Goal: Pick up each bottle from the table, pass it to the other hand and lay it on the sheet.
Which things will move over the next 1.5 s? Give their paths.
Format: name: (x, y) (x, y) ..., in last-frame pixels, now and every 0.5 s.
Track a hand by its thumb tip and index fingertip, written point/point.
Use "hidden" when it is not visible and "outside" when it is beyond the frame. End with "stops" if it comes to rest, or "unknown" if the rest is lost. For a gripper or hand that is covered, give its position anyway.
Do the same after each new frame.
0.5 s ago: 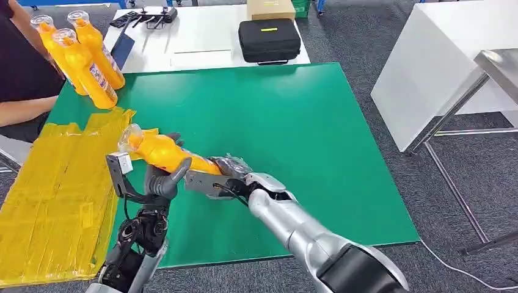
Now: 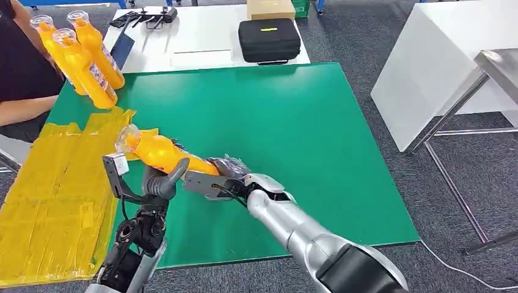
orange soda bottle: (173, 158) (152, 150) (87, 156) (108, 187)
left robot hand: (186, 160)/(171, 141) (173, 150)/(157, 130) (113, 166)/(106, 136) (129, 189)/(124, 168)
right robot hand: (209, 159)/(193, 164) (209, 144)/(202, 166) (251, 98)/(260, 117) (244, 96)/(256, 114)

